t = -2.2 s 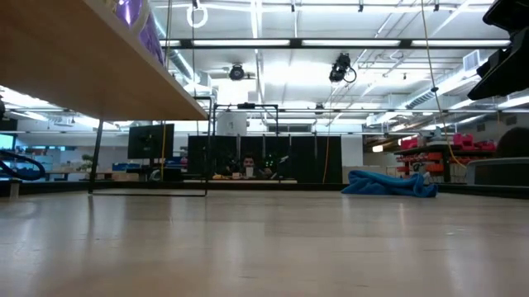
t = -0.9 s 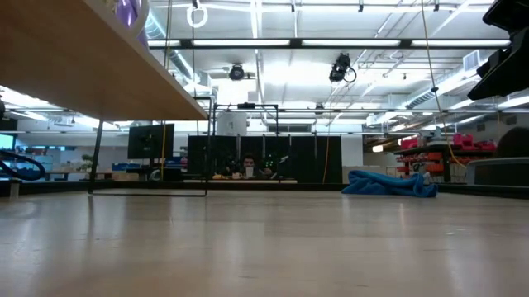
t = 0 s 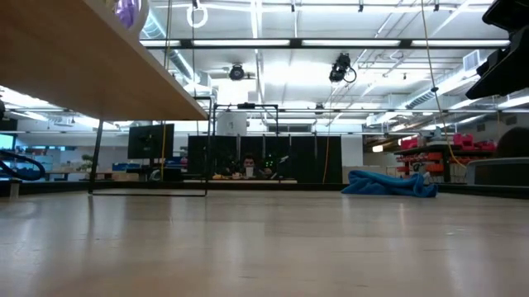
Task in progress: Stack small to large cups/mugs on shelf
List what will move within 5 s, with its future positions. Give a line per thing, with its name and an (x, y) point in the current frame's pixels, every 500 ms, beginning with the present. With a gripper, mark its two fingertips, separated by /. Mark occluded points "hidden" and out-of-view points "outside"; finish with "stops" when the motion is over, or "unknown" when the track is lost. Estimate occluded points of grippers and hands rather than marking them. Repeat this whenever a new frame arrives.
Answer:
translucent purple cup: (122, 4) (125, 6) (131, 15) (136, 23) stops
right gripper: (466, 94)/(469, 98) (466, 94)/(469, 98) (466, 94)/(469, 98) (466, 94)/(469, 98) (461, 87)/(464, 91) (447, 76)/(448, 83) (431, 67)/(431, 76) (417, 56)/(418, 67) (393, 50)/(395, 60) outside outside

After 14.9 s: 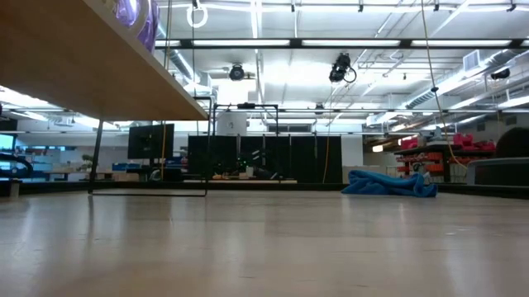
right gripper: outside outside outside (420, 44)/(420, 47) (413, 61)/(413, 65) (409, 77)/(409, 80) (407, 87)/(407, 90) (407, 91)/(407, 94) stops

